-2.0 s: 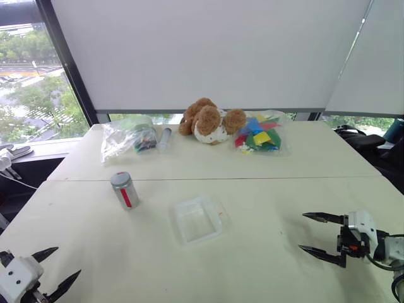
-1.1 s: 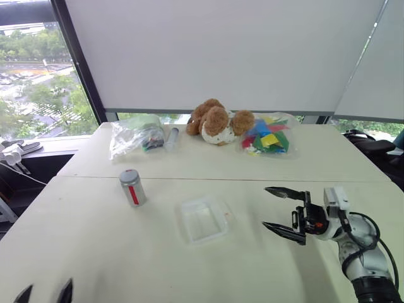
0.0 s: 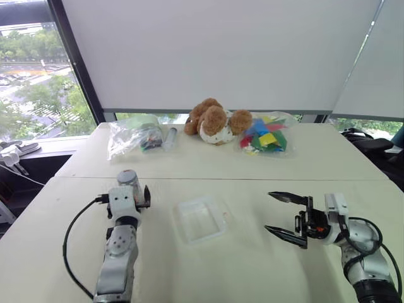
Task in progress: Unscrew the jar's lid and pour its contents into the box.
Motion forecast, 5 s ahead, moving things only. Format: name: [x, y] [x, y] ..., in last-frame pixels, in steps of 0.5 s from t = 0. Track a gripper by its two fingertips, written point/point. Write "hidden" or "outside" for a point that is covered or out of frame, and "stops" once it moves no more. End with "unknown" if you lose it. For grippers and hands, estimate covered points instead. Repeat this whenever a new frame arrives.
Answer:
silver jar with red label: [131, 190] [131, 189] [128, 190] [174, 203] [182, 203] [186, 205] [197, 216] [186, 204] [189, 203] stops
gray jar lid: [127, 177] [129, 176] [120, 175] [172, 185] [181, 186] [184, 187] [196, 198] [184, 187] [187, 186] stops
left gripper: [116, 186]/[146, 185] [119, 184]/[141, 183] [119, 184]/[140, 189] [177, 193]/[185, 208] [184, 193]/[193, 210] [187, 194]/[198, 211] [203, 202]/[208, 227] [188, 194]/[198, 211] stops
right gripper: [268, 193]/[264, 226] [263, 189]/[259, 220] [244, 170]/[237, 199] [185, 159]/[178, 188] [172, 172]/[166, 201] [169, 174]/[167, 196] [178, 186]/[193, 214] [187, 158]/[191, 191] [175, 165]/[172, 196] stops

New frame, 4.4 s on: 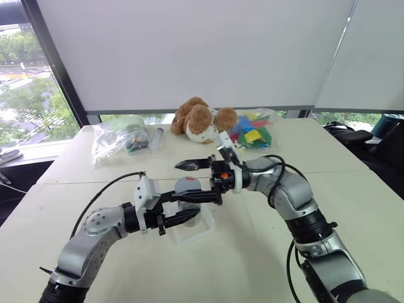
silver jar with red label: [189, 204] [189, 204] [189, 204] [189, 204] [189, 204] [189, 204] [188, 204] [187, 203] [186, 201] [167, 194] [150, 190]
gray jar lid: [187, 187] [187, 187] [187, 187] [187, 187] [187, 187] [187, 188] [194, 183] [210, 169] [225, 156] [258, 177] [276, 198]
left gripper: [191, 193]/[201, 210] [191, 193]/[201, 210] [191, 194]/[200, 211] [191, 194]/[200, 211] [191, 194]/[200, 211] [191, 194]/[200, 212] [191, 194]/[199, 212] [189, 193]/[198, 210] [188, 192]/[196, 209] [171, 185]/[179, 201] [154, 180]/[161, 195]
right gripper: [174, 166]/[172, 196] [173, 167]/[171, 197] [172, 168]/[170, 198] [171, 169]/[169, 199] [180, 169]/[180, 197] [187, 169]/[188, 197] [193, 165]/[195, 190] [205, 157]/[206, 175] [217, 149]/[217, 160] [244, 163]/[240, 181] [252, 177]/[247, 202]

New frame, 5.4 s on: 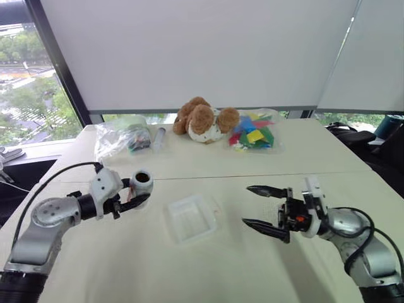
silver jar with red label: [141, 189] [163, 186] [181, 185] [183, 180] [166, 188] [156, 195] [163, 190] [179, 180] [174, 178] [122, 191] [68, 213]
left gripper: [144, 181]/[150, 194] [166, 180]/[172, 186] [185, 181]/[190, 181] [187, 179]/[192, 178] [168, 183]/[177, 190] [156, 187]/[166, 200] [166, 183]/[173, 192] [183, 178]/[188, 177] [176, 174]/[181, 172] [114, 185]/[134, 189] [57, 209]/[81, 206]
right gripper: [246, 187]/[242, 220] [253, 190]/[247, 220] [259, 192]/[251, 219] [257, 191]/[248, 217] [256, 192]/[246, 218] [254, 191]/[245, 218] [254, 191]/[245, 219] [255, 193]/[246, 219] [254, 193]/[244, 218] [245, 184]/[238, 215] [241, 186]/[236, 220]

